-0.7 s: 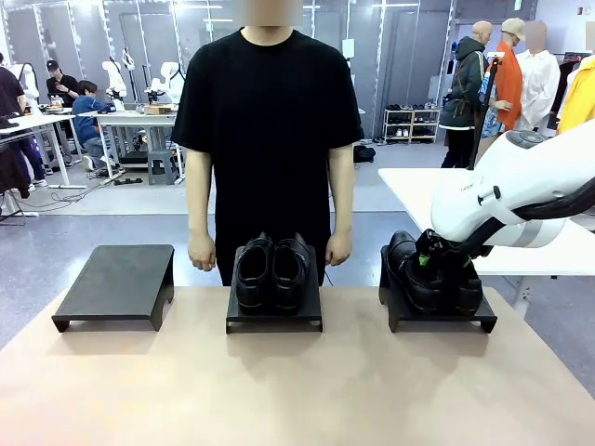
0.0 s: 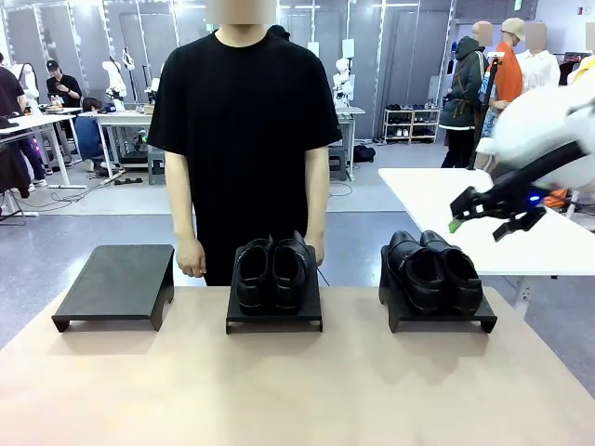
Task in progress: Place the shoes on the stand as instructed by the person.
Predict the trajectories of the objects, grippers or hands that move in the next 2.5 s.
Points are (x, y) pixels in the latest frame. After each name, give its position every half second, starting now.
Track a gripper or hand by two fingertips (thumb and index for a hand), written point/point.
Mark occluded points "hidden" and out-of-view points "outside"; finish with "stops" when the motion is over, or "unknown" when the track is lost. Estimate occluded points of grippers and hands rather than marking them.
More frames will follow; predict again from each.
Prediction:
human hand on the left: (204, 272)/(198, 277) (198, 269)/(192, 275) (207, 271)/(202, 276) (211, 270)/(205, 275) (213, 269)/(207, 274) (216, 269)/(210, 273)
robot's right gripper: (493, 240)/(452, 231) (577, 272)/(544, 242) outside outside outside outside

